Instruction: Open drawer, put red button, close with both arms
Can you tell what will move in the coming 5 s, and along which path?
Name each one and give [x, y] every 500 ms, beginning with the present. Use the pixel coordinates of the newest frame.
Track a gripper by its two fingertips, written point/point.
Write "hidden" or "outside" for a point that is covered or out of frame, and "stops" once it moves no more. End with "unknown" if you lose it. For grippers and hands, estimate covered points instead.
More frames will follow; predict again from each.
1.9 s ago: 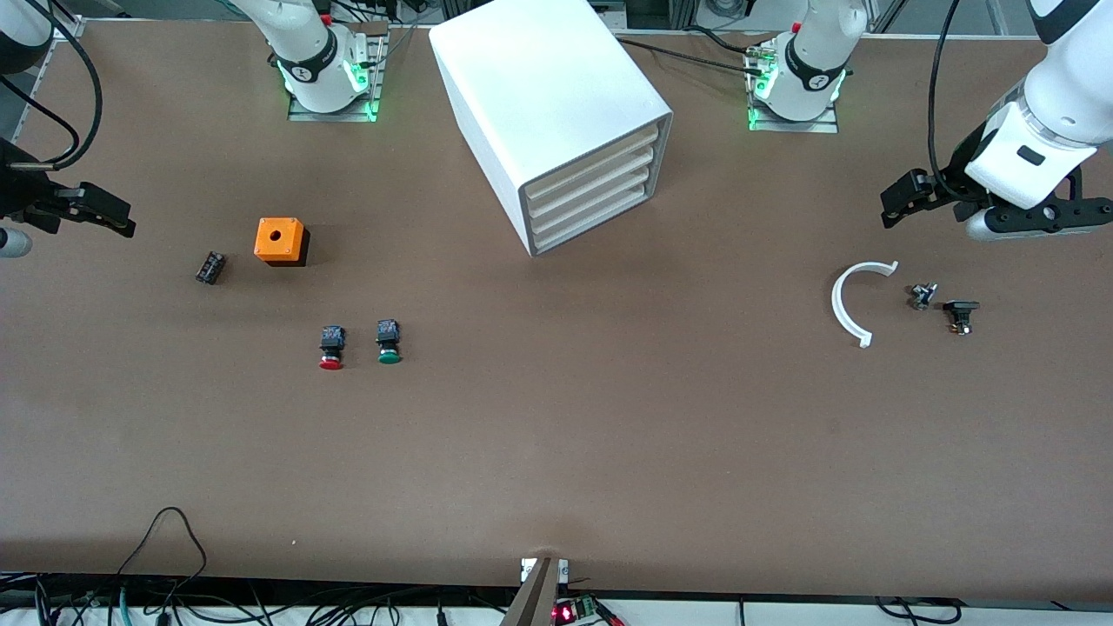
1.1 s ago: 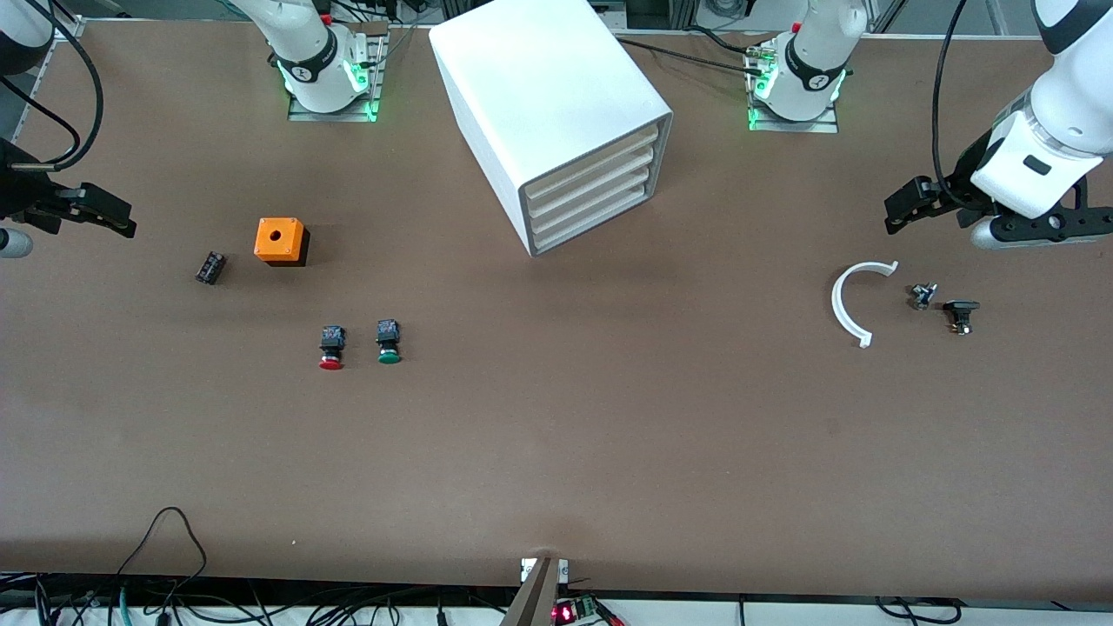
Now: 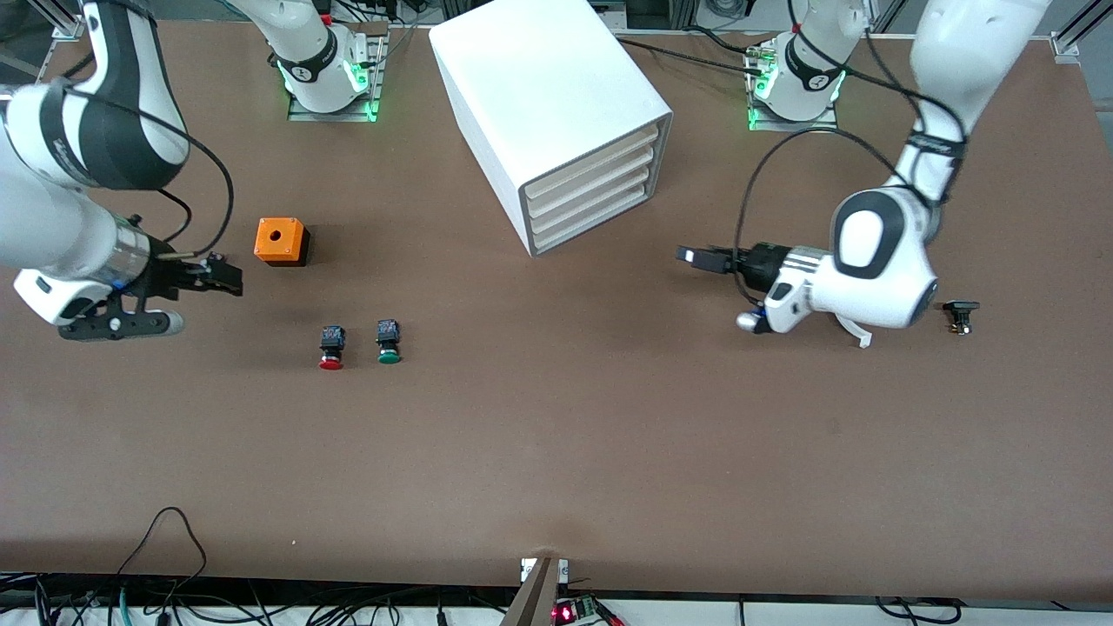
red push button: [332, 346] [332, 346] [332, 346] [332, 346] [332, 346] [332, 346] [335, 348] [325, 363] [355, 371] [447, 334] [564, 262]
white drawer: [555, 115] [555, 115] [555, 115] [567, 137] [598, 192] stops
robot's left gripper: [680, 252]/[708, 251] [596, 180]/[620, 187] [597, 171]/[610, 175] [620, 200]/[627, 203] [656, 237]/[668, 243] [730, 267]/[767, 292] [883, 219]/[944, 245] [906, 202]/[977, 209] stops
robot's right gripper: [176, 294]/[235, 290] [230, 331]/[281, 328] [282, 342]/[330, 340] [295, 345]/[340, 343] [299, 340]/[344, 339] [313, 339]/[349, 337] [325, 339]/[345, 338] [317, 358]/[337, 354] [315, 374]/[339, 365] [443, 344]/[459, 322] [552, 269]/[554, 248]

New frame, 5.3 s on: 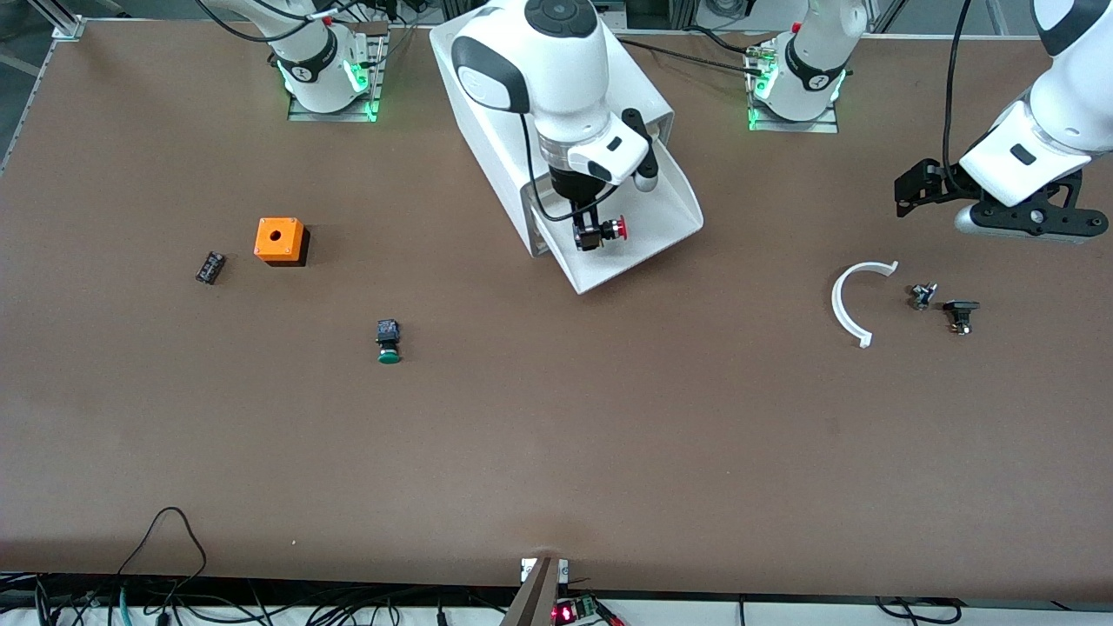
red push button: [603, 231] [609, 232] [613, 232] [614, 231] [614, 231] [614, 231] [614, 231] [614, 231] [598, 208] [581, 183] hidden
white drawer: [598, 195] [598, 195] [598, 195] [598, 195] [598, 195] [598, 195] [598, 195] [598, 195] [583, 169] [561, 129] [555, 115]
robot's left gripper: [901, 211]/[970, 217] [900, 212]/[969, 218] [900, 212]/[968, 218] [887, 216]/[952, 222] [870, 221]/[932, 227] [766, 268]/[819, 263] [684, 271]/[728, 258] [669, 271]/[710, 258] [644, 251]/[687, 241] [598, 194]/[641, 185] [607, 202]/[650, 192]
robot's right gripper: [588, 249]/[584, 229] [596, 250]/[589, 232] [601, 248]/[594, 230] [614, 247]/[601, 208] [598, 265]/[601, 220] [486, 328]/[519, 283] [366, 345]/[424, 323] [256, 302]/[319, 309] [82, 253]/[152, 264] [72, 229]/[140, 237] [84, 206]/[151, 212]

